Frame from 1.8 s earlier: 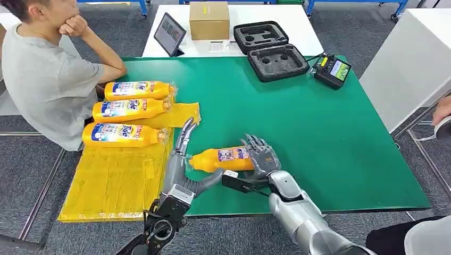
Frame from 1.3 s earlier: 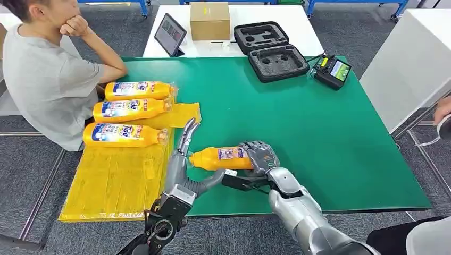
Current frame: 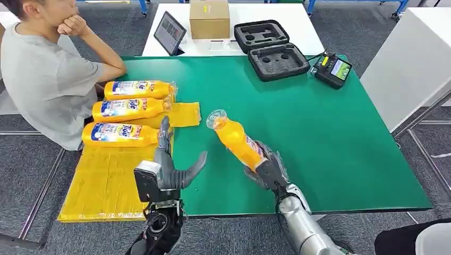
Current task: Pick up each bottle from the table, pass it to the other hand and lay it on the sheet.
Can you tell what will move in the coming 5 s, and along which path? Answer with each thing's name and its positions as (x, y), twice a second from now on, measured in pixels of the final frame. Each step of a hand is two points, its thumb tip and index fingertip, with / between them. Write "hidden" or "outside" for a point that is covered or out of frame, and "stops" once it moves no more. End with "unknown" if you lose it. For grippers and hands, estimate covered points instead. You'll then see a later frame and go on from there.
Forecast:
orange detergent bottle: (240, 144) (231, 148) (219, 152) (213, 152) (209, 150) (206, 153) (206, 153) (206, 154) (202, 152) (192, 148) (175, 137)
left robot hand: (205, 153)/(167, 118) (222, 167)/(192, 136) (229, 171)/(201, 146) (229, 168)/(199, 148) (227, 164)/(197, 147) (224, 161)/(196, 148) (224, 160)/(196, 148) (223, 159)/(198, 147) (221, 157)/(196, 144) (214, 152)/(183, 139) (176, 153)/(175, 116)
right robot hand: (246, 170)/(256, 142) (238, 176)/(248, 146) (230, 181)/(237, 149) (225, 180)/(230, 148) (219, 176)/(224, 147) (215, 179)/(219, 149) (214, 179)/(218, 150) (214, 180)/(219, 150) (212, 185)/(220, 150) (206, 193)/(218, 151) (207, 194)/(221, 153)

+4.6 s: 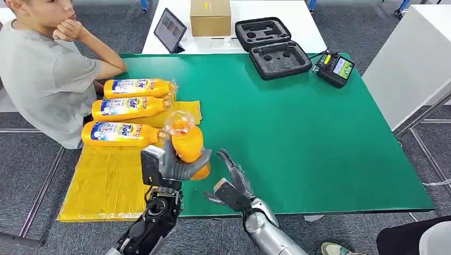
orange detergent bottle: (189, 147) (171, 135) (162, 141) (141, 145) (133, 150) (136, 159) (137, 166) (140, 164) (142, 162) stops
left robot hand: (210, 151)/(177, 136) (168, 154)/(174, 111) (171, 159)/(178, 120) (157, 159)/(158, 124) (152, 161)/(150, 128) (153, 170)/(152, 139) (153, 176)/(154, 147) (155, 175)/(156, 145) (157, 174)/(159, 142) (159, 173)/(162, 139) (162, 176)/(167, 142)
right robot hand: (204, 193)/(218, 151) (207, 194)/(222, 154) (209, 196)/(225, 155) (213, 188)/(236, 144) (215, 188)/(240, 142) (215, 190)/(240, 142) (217, 188)/(245, 140) (218, 186)/(245, 139) (220, 184)/(246, 138) stops

